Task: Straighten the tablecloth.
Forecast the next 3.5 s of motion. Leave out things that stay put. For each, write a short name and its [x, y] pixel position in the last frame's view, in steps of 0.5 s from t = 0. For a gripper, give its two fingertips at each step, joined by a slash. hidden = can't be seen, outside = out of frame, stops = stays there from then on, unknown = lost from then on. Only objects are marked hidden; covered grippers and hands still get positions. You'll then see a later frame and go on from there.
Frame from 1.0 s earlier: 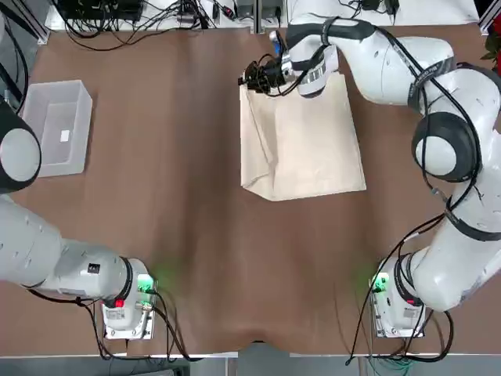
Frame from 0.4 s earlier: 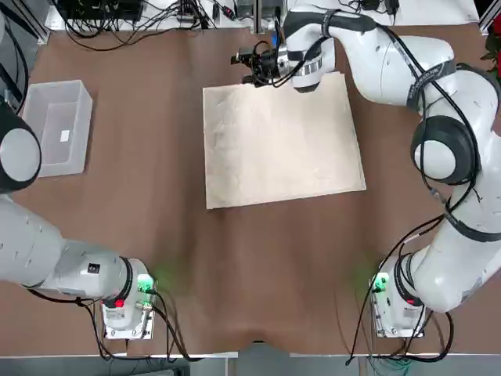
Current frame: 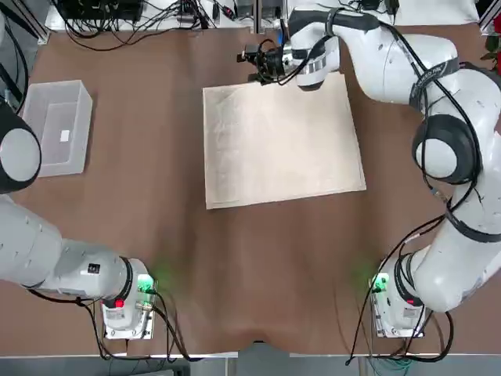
right gripper: [237, 59]/[249, 79] [256, 59]/[268, 71] [289, 69]/[300, 75] [340, 70]/[354, 71] [381, 46]/[403, 43] [421, 15]/[450, 13] outside outside

